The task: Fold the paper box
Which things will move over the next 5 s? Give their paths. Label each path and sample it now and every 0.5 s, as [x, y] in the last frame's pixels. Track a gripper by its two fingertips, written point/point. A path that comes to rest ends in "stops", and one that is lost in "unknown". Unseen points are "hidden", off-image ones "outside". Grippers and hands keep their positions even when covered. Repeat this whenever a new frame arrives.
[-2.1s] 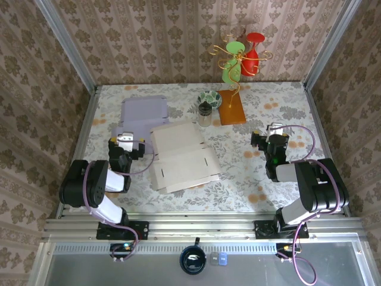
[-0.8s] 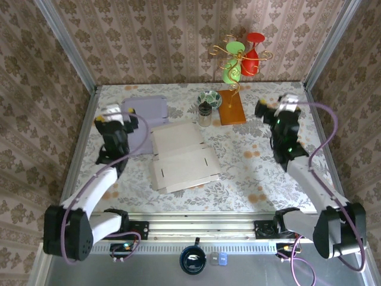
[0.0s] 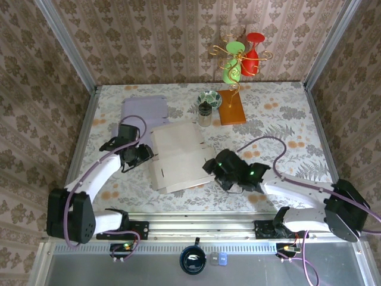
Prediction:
white paper box: [182, 157] [182, 157] [182, 157] [182, 157] [182, 157] [182, 157] [182, 156] [181, 153] [179, 149] [177, 145] [177, 132]
robot's left gripper: [144, 159]/[150, 155] [150, 163]/[155, 160] [152, 165]/[156, 163] [153, 165]/[157, 163] [144, 157]/[153, 152] [150, 169]/[160, 162] [152, 169]/[161, 163] [153, 169]/[161, 164] [153, 169]/[161, 164] [147, 163]/[157, 157] [139, 141]/[153, 142]
robot's right gripper: [206, 168]/[215, 179] [188, 181]/[195, 192] [187, 179]/[192, 189] [188, 175]/[192, 183] [189, 174]/[194, 184] [190, 176]/[196, 187] [190, 177]/[195, 187] [189, 173]/[192, 179] [191, 172]/[193, 175] [188, 165]/[188, 166] [184, 139]/[184, 139]

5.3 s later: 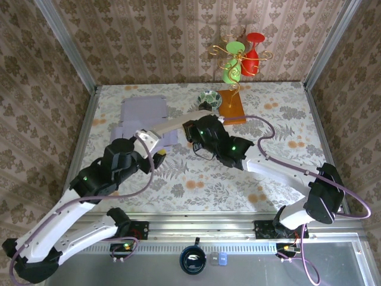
white paper box: [177, 125] [180, 123] [183, 111] [194, 106] [212, 129] [217, 142] [215, 144] [215, 144] [215, 143] [215, 143] [216, 149]
robot's left gripper: [148, 139]/[163, 150] [156, 126]/[165, 137] [161, 125]/[162, 125] [157, 114]/[158, 115] [192, 127]/[193, 127] [203, 125]/[203, 126] [203, 125]/[203, 125] [202, 125]/[203, 125] [203, 125]/[203, 125] [203, 125]/[203, 125] [195, 116]/[204, 128]
robot's right gripper: [184, 126]/[184, 126] [183, 126]/[183, 126] [182, 109]/[185, 119] [239, 68]/[240, 86] [250, 90]/[255, 106] [224, 108]/[227, 120] [218, 113]/[220, 119] [219, 114]/[219, 117] [219, 113]/[220, 118] [219, 114]/[220, 117] [221, 120]/[221, 121]

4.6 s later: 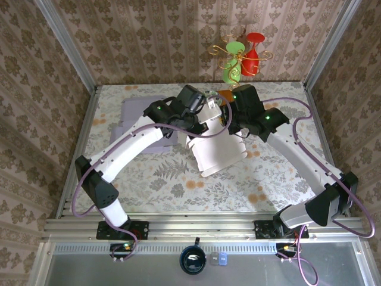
white paper box: [215, 142] [217, 151] [218, 155] [218, 155] [218, 156] [218, 156] [218, 155] [224, 160] [225, 156] stops
robot's left gripper: [203, 124]/[203, 124] [187, 116]/[200, 128] [180, 137]/[195, 131] [186, 147]/[191, 132] [189, 143]/[192, 130] [188, 143]/[191, 136] [189, 143]/[196, 136] [159, 144]/[166, 137] [171, 153]/[176, 152] [181, 157]/[186, 159] [187, 156]/[191, 160]
robot's right gripper: [220, 114]/[220, 116] [222, 124]/[222, 124] [220, 125]/[220, 126] [220, 127]/[220, 127] [220, 128]/[220, 128] [220, 128]/[220, 128] [219, 127]/[220, 128] [217, 131]/[217, 132] [215, 132]/[215, 132] stops

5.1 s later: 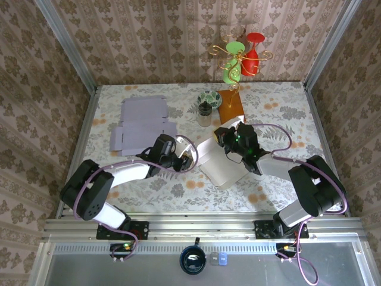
white paper box: [224, 154] [230, 162] [225, 156] [223, 153] [223, 152] [224, 152] [225, 153] [225, 155] [224, 156] [221, 156] [218, 157]
robot's left gripper: [187, 156]/[192, 160] [191, 159]/[196, 164] [177, 146]/[185, 152] [173, 156]/[181, 161] [178, 151]/[184, 156] [186, 151]/[192, 156] [191, 151]/[197, 158] [192, 151]/[198, 157] [193, 149]/[198, 153] [192, 147]/[196, 150] [191, 146]/[194, 147]

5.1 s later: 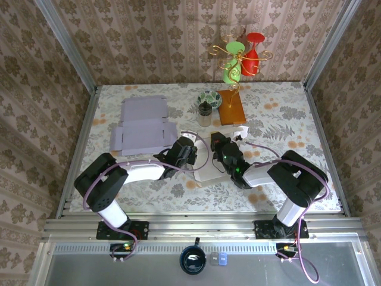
white paper box: [217, 157] [217, 157] [217, 157] [217, 155] [217, 144] [213, 127] [209, 112] stops
robot's left gripper: [191, 146]/[193, 147] [191, 145]/[194, 146] [192, 143]/[193, 143] [193, 141]/[194, 141] [187, 134]/[187, 134] [189, 120]/[190, 120] [187, 116]/[188, 115] [188, 115]/[188, 115] [188, 115]/[188, 115] [185, 115]/[185, 115] [187, 117]/[188, 117]
robot's right gripper: [212, 133]/[212, 133] [211, 132]/[211, 132] [213, 131]/[213, 132] [212, 131]/[211, 137] [242, 100]/[245, 113] [257, 97]/[264, 103] [247, 111]/[250, 117] [239, 101]/[239, 109] [232, 100]/[232, 109] [250, 89]/[253, 95] [239, 79]/[241, 81]

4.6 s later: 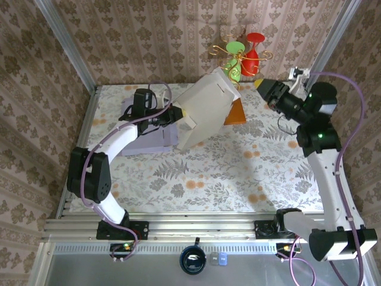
white paper box: [206, 109] [207, 111] [208, 112] [207, 112] [207, 112] [207, 114] [208, 115] [211, 116] [217, 117] [221, 117] [223, 118]
robot's left gripper: [185, 115]/[185, 114] [187, 117]/[188, 117] [188, 115]/[188, 115] [188, 115]/[188, 115] [188, 117]/[188, 117] [187, 119]/[188, 119] [187, 120]/[187, 119] [187, 121]/[187, 121] [190, 121]/[190, 121] stops
robot's right gripper: [254, 83]/[258, 87] [236, 80]/[238, 82] [230, 85]/[233, 86] [226, 87]/[230, 87] [223, 91]/[229, 89] [221, 96]/[226, 94] [222, 99]/[229, 95] [225, 100]/[230, 98] [235, 99]/[235, 98] [238, 99]/[241, 99] [238, 97]/[241, 97]

